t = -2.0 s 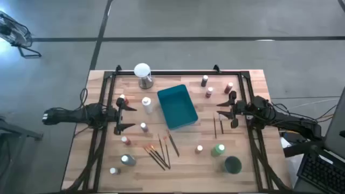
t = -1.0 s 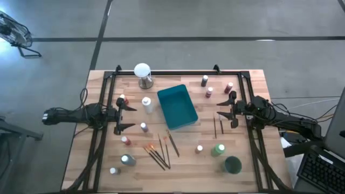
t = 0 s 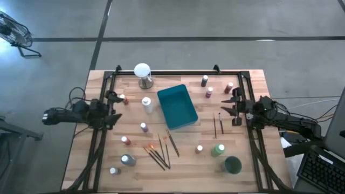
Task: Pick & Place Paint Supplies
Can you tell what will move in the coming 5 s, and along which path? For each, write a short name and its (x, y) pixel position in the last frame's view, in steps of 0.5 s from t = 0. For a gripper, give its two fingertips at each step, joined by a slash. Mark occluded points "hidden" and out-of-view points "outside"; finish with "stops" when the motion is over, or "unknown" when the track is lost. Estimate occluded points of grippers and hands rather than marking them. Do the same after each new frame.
robot's left gripper: (127, 100)/(124, 115) (125, 99)/(118, 111) (122, 92)/(117, 102) (123, 100)/(115, 112) (122, 100)/(116, 114) (126, 101)/(122, 115) (126, 101)/(122, 115) (127, 101)/(123, 115) stops
robot's right gripper: (222, 106)/(222, 102) (234, 100)/(234, 97) (220, 98)/(220, 96) (215, 98)/(216, 97) (224, 105)/(224, 105) (222, 109)/(222, 109) (220, 109)/(220, 109) (220, 108)/(223, 106) (219, 112)/(223, 110) (218, 115)/(222, 113) (216, 115)/(220, 113)

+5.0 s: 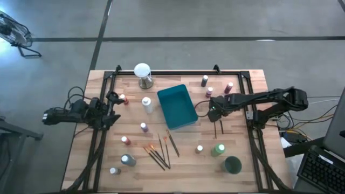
black paintbrush: (221, 123) (221, 123) (221, 118) (220, 113) (220, 108) (216, 126) (224, 148) (231, 157) stops
robot's left gripper: (129, 103)/(125, 117) (128, 102)/(125, 116) (129, 102)/(125, 116) (129, 102)/(125, 116) (129, 100)/(126, 113) (129, 99)/(126, 112) (129, 99)/(127, 113) (129, 100)/(126, 112) (129, 99)/(127, 111) (129, 97)/(127, 108) (128, 96)/(127, 108)
robot's right gripper: (216, 115)/(220, 113) (217, 114)/(219, 113) (218, 113)/(218, 113) (217, 105)/(217, 105) (217, 97)/(217, 97) (210, 120)/(210, 120) (222, 147)/(222, 147) (231, 155)/(231, 155) (234, 152)/(234, 152) (233, 151)/(233, 151) (232, 155)/(232, 155)

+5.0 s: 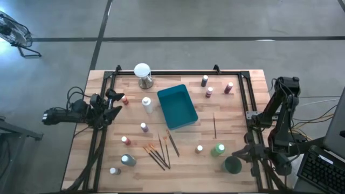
black paintbrush: (233, 157) (230, 159) (228, 160) (228, 161) (228, 162) (229, 163) stops
robot's right gripper: (232, 155)/(232, 155) (228, 157)/(228, 157) (226, 159)/(226, 159) (226, 160)/(226, 160) (226, 161)/(226, 161) (226, 162)/(226, 160) (230, 155)/(229, 150) (219, 115)/(220, 113) (213, 110)/(215, 108) (212, 108)/(214, 106) (211, 111)/(214, 109)

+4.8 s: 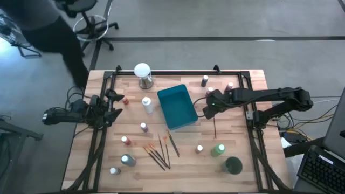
thin brown paintbrush: (215, 126) (215, 126) (215, 126) (215, 126) (215, 126) (215, 126) (219, 126) (216, 122) (212, 115) (218, 114) (228, 130)
robot's right gripper: (211, 109)/(213, 108) (211, 114)/(214, 112) (211, 114)/(214, 112) (211, 114)/(214, 113) (210, 114)/(214, 113) (212, 113)/(213, 113) (212, 113)/(212, 113) (211, 111)/(211, 111) (207, 101)/(207, 101) (215, 104)/(215, 104) (232, 125)/(232, 125)

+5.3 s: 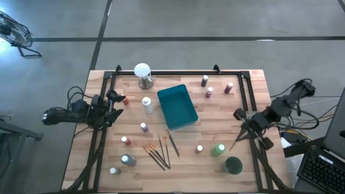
thin brown paintbrush: (234, 144) (235, 157) (232, 160) (231, 159) (229, 161) (229, 163) (231, 163) (231, 163) hidden hidden hidden
robot's right gripper: (236, 142)/(236, 142) (237, 155)/(237, 155) (233, 159)/(233, 158) (233, 155)/(233, 155) (230, 159)/(230, 159) (229, 160)/(229, 160) (229, 162)/(229, 162) (230, 162)/(230, 162) (232, 164)/(230, 159) (238, 147)/(236, 142) (235, 150)/(236, 147)

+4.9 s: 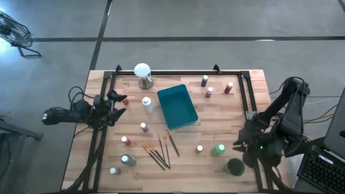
dark green cup: (234, 167) (234, 167) (234, 167) hidden hidden hidden hidden hidden hidden hidden (202, 163)
robot's right gripper: (233, 149)/(233, 145) (233, 167)/(235, 163) (228, 178)/(232, 174) (223, 170)/(227, 168) (225, 169)/(230, 166) (226, 169)/(230, 168) (225, 169)/(230, 167) (226, 170)/(226, 169) (215, 171)/(215, 171) (203, 168)/(203, 168) (201, 177)/(201, 177)

